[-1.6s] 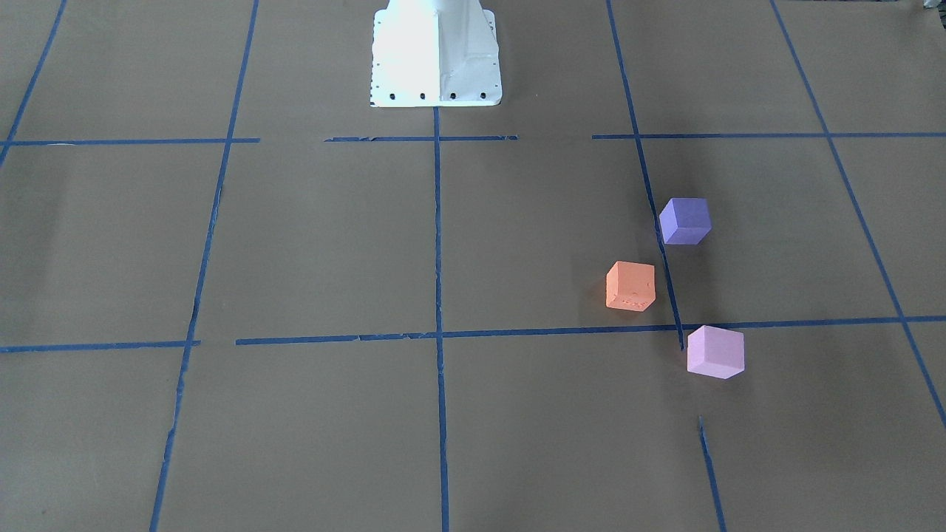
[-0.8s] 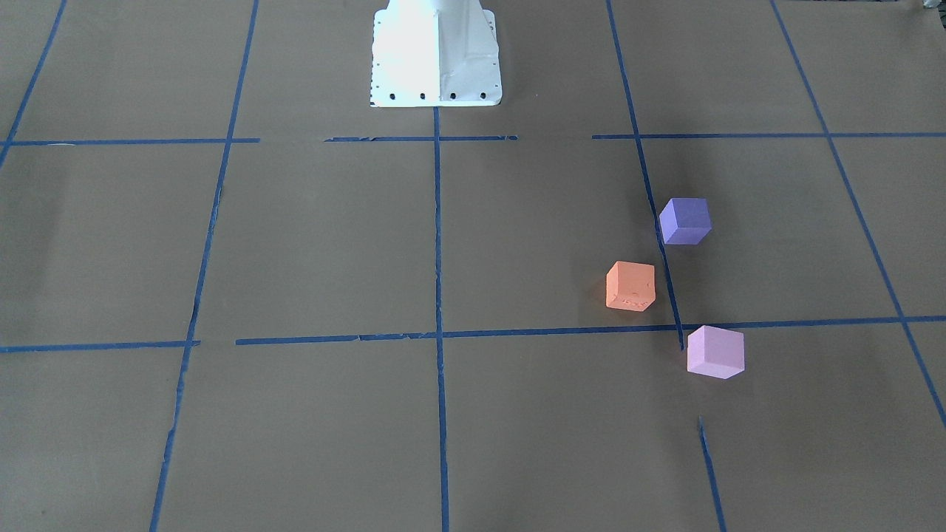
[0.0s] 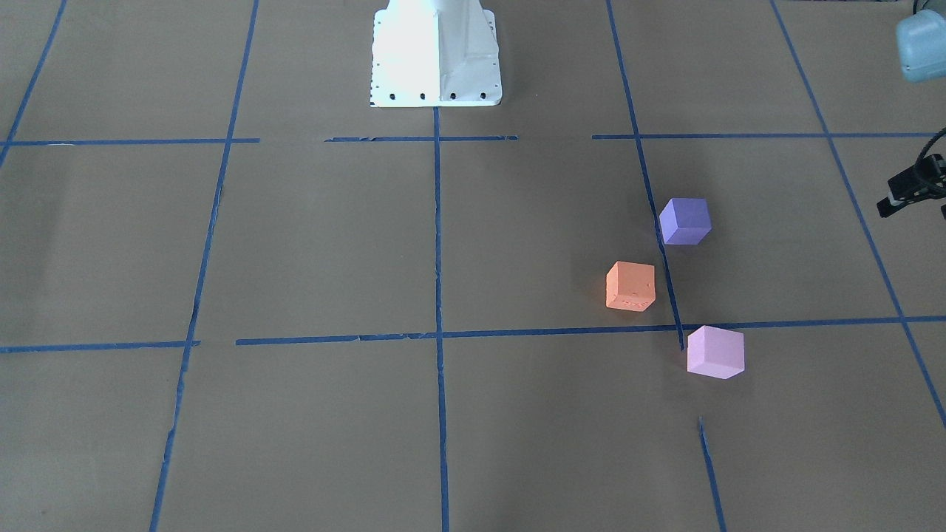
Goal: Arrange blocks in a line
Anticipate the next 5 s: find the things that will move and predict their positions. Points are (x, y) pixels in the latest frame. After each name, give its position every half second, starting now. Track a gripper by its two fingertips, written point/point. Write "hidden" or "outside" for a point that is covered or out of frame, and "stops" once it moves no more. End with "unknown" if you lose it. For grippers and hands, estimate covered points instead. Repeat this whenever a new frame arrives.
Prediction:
orange block: (630, 287) (630, 287) (630, 287) (630, 287) (630, 287) (630, 287) (630, 287) (630, 288) (631, 290) (661, 276) (715, 249)
robot's left gripper: (934, 217)/(874, 213) (797, 233)/(736, 230) (707, 240)/(650, 234) (678, 256)/(625, 247) (665, 268)/(614, 261) (659, 279)/(609, 272) (653, 284)/(604, 277) (647, 284)/(600, 278) (648, 289)/(617, 284) (684, 256)/(649, 251) (743, 236)/(707, 232)

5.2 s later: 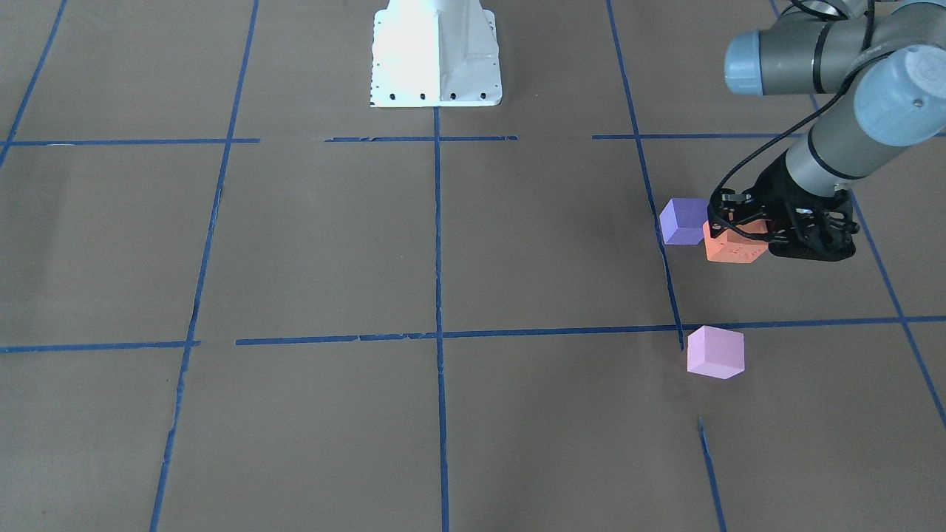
orange block: (735, 239) (740, 271) (716, 276) (703, 279) (703, 282) stops
robot's left gripper: (760, 235)/(725, 232) (757, 264)/(726, 263) (717, 272)/(687, 271) (718, 278)/(689, 277) (725, 285)/(695, 284) (718, 285)/(688, 284) (719, 283)/(682, 281) (725, 282)/(678, 280) (734, 281)/(686, 278) (832, 260)/(775, 259) outside

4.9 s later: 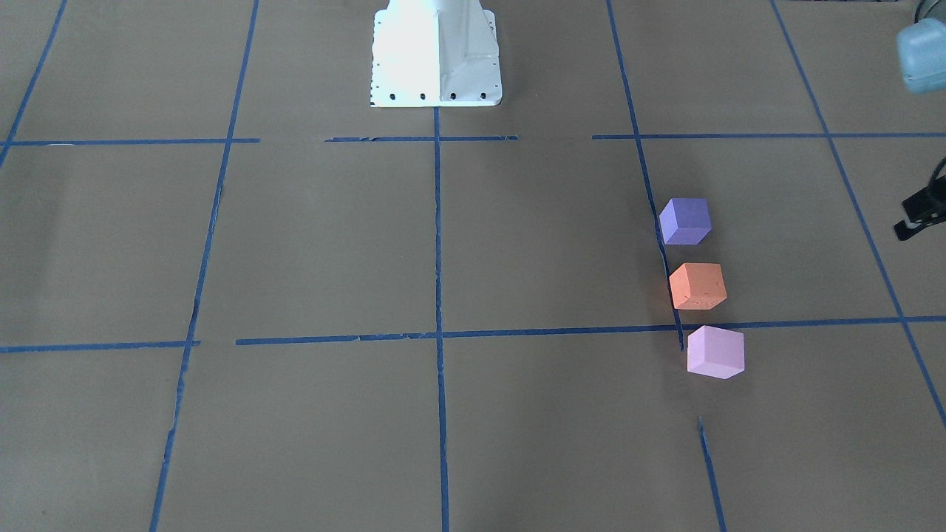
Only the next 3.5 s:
robot's left gripper: outside/(933, 223) outside outside outside outside outside stops

